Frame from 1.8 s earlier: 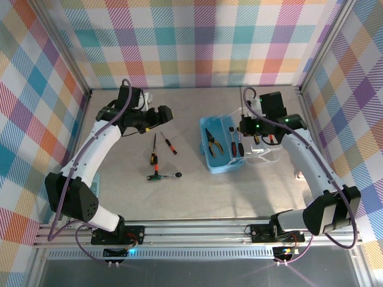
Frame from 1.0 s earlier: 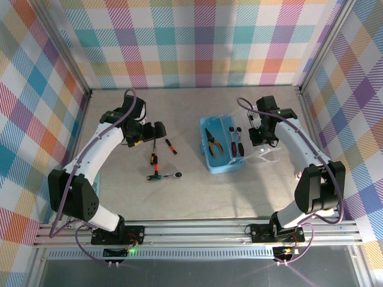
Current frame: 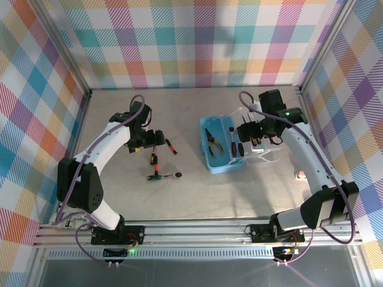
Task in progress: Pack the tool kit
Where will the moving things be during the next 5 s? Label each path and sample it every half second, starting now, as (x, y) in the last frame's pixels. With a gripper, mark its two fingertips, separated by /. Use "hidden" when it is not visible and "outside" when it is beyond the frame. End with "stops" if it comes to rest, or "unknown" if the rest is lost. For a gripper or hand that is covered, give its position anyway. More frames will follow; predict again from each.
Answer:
orange-black screwdriver: (156, 163) (156, 163) (156, 163) (156, 162) (157, 162) (164, 151) (193, 140) (206, 138) (211, 138) (241, 133) (269, 128)
robot's left gripper: (140, 149)/(160, 144) (147, 155)/(158, 154) (152, 167)/(158, 166) (154, 170)/(158, 169) (156, 169)/(157, 169) (163, 159)/(164, 159) (194, 147)/(195, 147) (207, 148)/(207, 148) (208, 146)/(209, 146) (163, 133)/(182, 132) (148, 145)/(169, 146)
robot's right gripper: (243, 135)/(265, 130) (233, 139)/(253, 132) (230, 139)/(251, 133) (229, 140)/(250, 133) (230, 140)/(250, 133) (227, 138)/(248, 132) (209, 126)/(224, 125) (202, 124)/(212, 125) (203, 127)/(204, 127) (258, 114)/(260, 114) (268, 122)/(270, 122)

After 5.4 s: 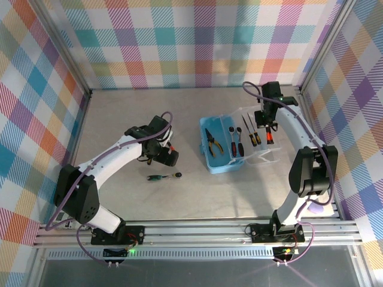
green-handled ratchet wrench: (164, 176) (164, 176) (164, 176) (164, 176) (164, 179) (164, 175) (168, 158) (184, 144) (200, 138) (201, 136) (221, 128)
robot's left gripper: (152, 152)/(172, 160) (163, 155)/(179, 169) (170, 166)/(180, 179) (171, 172)/(180, 185) (174, 176)/(179, 182) (174, 173)/(178, 177) (174, 148)/(179, 151) (184, 133)/(187, 133) (195, 125)/(198, 124) (197, 122)/(199, 121) (173, 127)/(187, 123)
robot's right gripper: (264, 123)/(266, 122) (257, 123)/(269, 121) (254, 120)/(276, 117) (252, 123)/(274, 121) (252, 123)/(274, 121) (252, 123)/(275, 121) (250, 126)/(272, 124) (224, 138)/(241, 131) (200, 146)/(213, 137) (199, 141)/(202, 140) (217, 137)/(219, 136)

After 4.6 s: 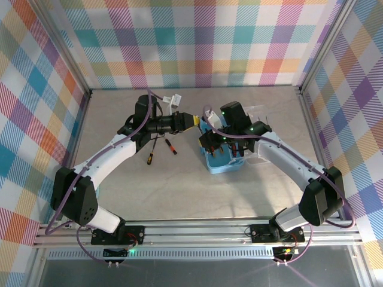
green-handled ratchet wrench: (202, 136) (226, 126) (229, 130) (231, 130) (233, 131) (234, 132) (234, 132) (235, 133) (237, 133) (236, 134) (234, 138)
red-handled ratchet wrench: (233, 142) (233, 142) (233, 142) (235, 142) (236, 141) (237, 140) (238, 140) (238, 139) stops
robot's left gripper: (196, 123)/(198, 122) (169, 129)/(185, 126) (148, 143)/(168, 141) stops
robot's right gripper: (200, 141)/(200, 141) (222, 135)/(225, 134) (227, 138)/(230, 138) (228, 137)/(231, 137) (232, 137)/(235, 136) (234, 136)/(237, 136) (230, 136)/(232, 135) (231, 132)/(234, 132) (235, 131)/(238, 131) (234, 133)/(236, 133) (233, 145)/(235, 144)

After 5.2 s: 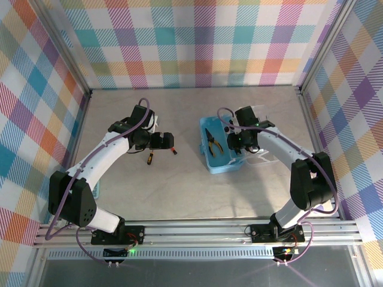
yellow-black handled file: (152, 151) (152, 151) (152, 151) (153, 150) (166, 132) (197, 123) (216, 120) (232, 117) (247, 122) (253, 129) (251, 132)
robot's left gripper: (150, 145)/(170, 143) (145, 148)/(166, 148) (143, 159)/(155, 160) (151, 159)/(152, 159) (163, 147)/(163, 147) (199, 136)/(200, 136) (206, 138)/(207, 138) (193, 132)/(206, 132) (143, 137)/(164, 135) (144, 140)/(165, 138) (144, 140)/(165, 139)
robot's right gripper: (230, 144)/(237, 143) (224, 131)/(244, 125) (221, 134)/(241, 128) (222, 134)/(241, 129) (218, 136)/(237, 131) (204, 121)/(219, 120) (205, 122)/(205, 122) (230, 116)/(230, 116) (257, 122)/(257, 122) (255, 123)/(255, 123) (252, 124)/(252, 124)

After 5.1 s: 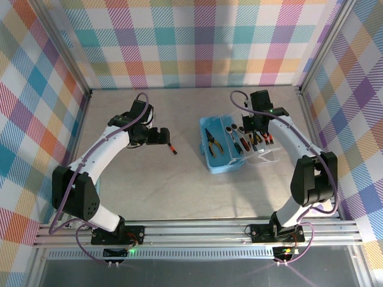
orange-black screwdriver: (169, 144) (169, 144) (169, 144) (169, 144) (169, 144) (169, 144) (166, 142) (163, 141) (163, 139) (196, 121) (208, 117)
robot's left gripper: (144, 140)/(165, 139) (145, 141)/(166, 140) (145, 142)/(166, 141) (145, 143)/(166, 141) (151, 156)/(170, 154) (156, 150)/(172, 147) (158, 147)/(171, 145) (159, 148)/(162, 147) (165, 146)/(166, 146) (198, 125)/(199, 124) (209, 128)/(210, 127)
robot's right gripper: (251, 125)/(252, 125) (250, 125)/(250, 125) (246, 124)/(249, 123) (246, 124)/(255, 122) (239, 122)/(259, 116) (235, 127)/(255, 122) (233, 128)/(253, 123) (233, 129)/(252, 123) (227, 131)/(245, 126) (207, 119)/(219, 119) (205, 117)/(210, 117)

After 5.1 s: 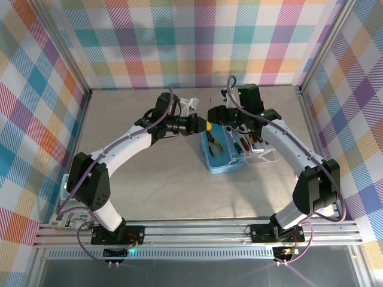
orange-black screwdriver: (209, 117) (238, 115) (268, 124) (268, 128) (271, 130) stops
robot's left gripper: (210, 128)/(210, 128) (181, 128)/(197, 125) (134, 140)/(156, 137) (134, 145)/(155, 142) (136, 145)/(157, 142) (138, 145)/(159, 142) (143, 147)/(163, 145) (144, 146)/(164, 144) (145, 146)/(165, 145) (154, 145)/(174, 145) (178, 141)/(197, 139)
robot's right gripper: (206, 117)/(209, 117) (235, 113)/(236, 113) (267, 119)/(267, 119) (267, 125)/(268, 125) (261, 126)/(270, 125) (259, 137)/(281, 140) (271, 160)/(284, 172) (276, 157)/(283, 164) (276, 157)/(281, 163) (276, 158)/(276, 158) (276, 159)/(277, 160)

